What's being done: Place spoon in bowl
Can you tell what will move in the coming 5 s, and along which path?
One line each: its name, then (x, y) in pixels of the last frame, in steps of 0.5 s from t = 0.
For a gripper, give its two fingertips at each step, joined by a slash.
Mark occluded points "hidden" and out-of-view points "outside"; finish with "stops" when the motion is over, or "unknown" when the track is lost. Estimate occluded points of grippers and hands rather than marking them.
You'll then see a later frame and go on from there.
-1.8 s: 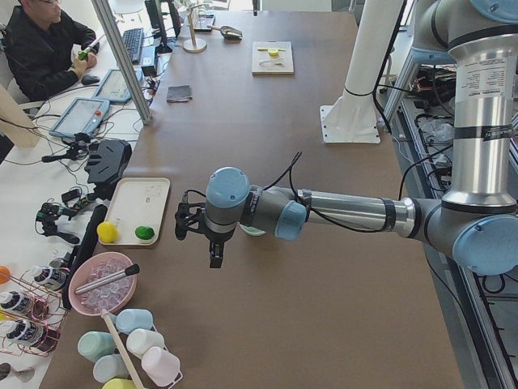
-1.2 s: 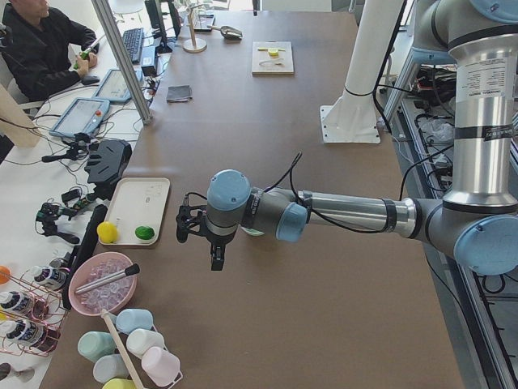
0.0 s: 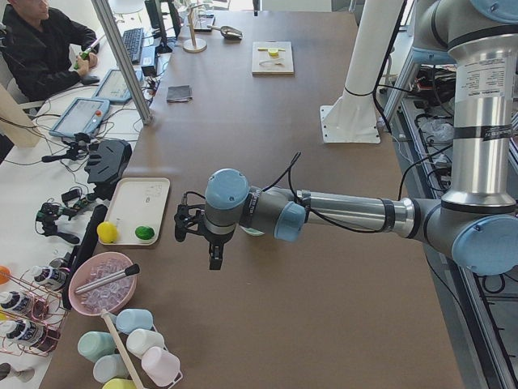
robot's left gripper: (213, 263)/(215, 234) (213, 263)/(215, 234) (215, 264)/(216, 235) (214, 262)/(216, 233) (207, 246)/(213, 219) (207, 238)/(214, 213) (220, 234)/(226, 211) (233, 233)/(238, 210) (240, 238)/(245, 216) (250, 244)/(254, 225) (252, 232)/(253, 230)
robot's right gripper: (255, 18)/(255, 12) (256, 18)/(255, 12) (255, 18)/(255, 12) (254, 17)/(254, 11) (250, 18)/(249, 13) (248, 23)/(246, 19) (247, 29)/(244, 25) (245, 34)/(243, 30) stops

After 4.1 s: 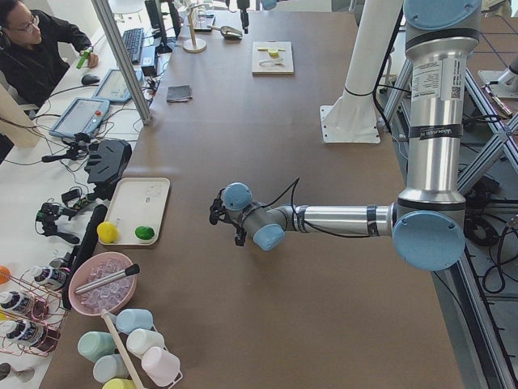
light green bowl: hidden hidden hidden (240, 179) (221, 146) (230, 128) (237, 115) (238, 117) stops
robot's left gripper: (243, 240)/(247, 218) (251, 242)/(255, 227) (252, 229)/(252, 228) (237, 200)/(237, 199) (221, 155)/(221, 154) (232, 130)/(232, 129) (241, 126)/(241, 126) (243, 127)/(243, 127) (245, 126)/(243, 116) (240, 127)/(240, 111) (236, 132)/(237, 116)
robot's right gripper: (245, 36)/(243, 32) (245, 36)/(243, 32) (245, 37)/(243, 33) (248, 43)/(246, 38) (250, 48)/(249, 41) (255, 47)/(255, 41) (258, 48)/(258, 41) (261, 51)/(261, 45) (262, 54)/(263, 47) (264, 59)/(264, 51) (266, 62)/(265, 54)

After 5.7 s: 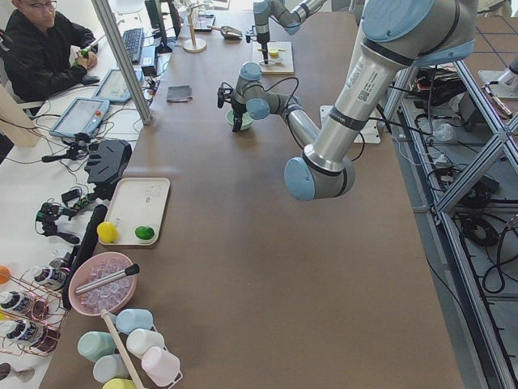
white spoon: (272, 63) (272, 63) (272, 63) (272, 63) (272, 63) (272, 63) (272, 63) (269, 58) (265, 53) (258, 63) (250, 77)
robot's left gripper: (234, 132)/(235, 116) (234, 133)/(235, 118) (235, 133)/(235, 118) (235, 133)/(235, 118) (235, 133)/(235, 118) (235, 133)/(235, 118) (234, 133)/(235, 118) (230, 138)/(232, 123) (205, 162)/(210, 146) (183, 179)/(189, 161) (188, 207)/(194, 186)
robot's right gripper: (265, 65)/(265, 61) (265, 64)/(265, 62) (265, 64)/(265, 63) (265, 65)/(265, 61) (265, 65)/(265, 60) (266, 66)/(266, 61) (266, 65)/(266, 63) (265, 60)/(265, 59) (259, 55)/(259, 54) (251, 58)/(251, 57) (243, 73)/(243, 72)

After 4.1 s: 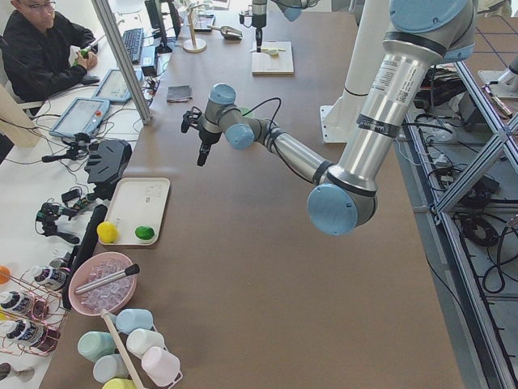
white spoon: (265, 52) (257, 66) (249, 80) (240, 94) (232, 105) (232, 110) (233, 115) stops
robot's left gripper: (200, 166)/(205, 149) (182, 183)/(188, 164) (190, 215)/(197, 194) (198, 240)/(206, 218) (201, 248)/(209, 225) (200, 249)/(207, 226) (199, 249)/(207, 226) (200, 249)/(208, 226) (200, 255)/(207, 230) (204, 264)/(209, 238) (216, 273)/(220, 246)
robot's right gripper: (257, 55)/(257, 54) (249, 59)/(249, 58) (241, 77)/(241, 76) (233, 97)/(232, 95) (224, 109)/(224, 107) (227, 116)/(227, 114) (227, 117)/(227, 114) (227, 113)/(227, 104) (223, 79)/(223, 71) (224, 40)/(223, 34) (236, 17)/(234, 9)

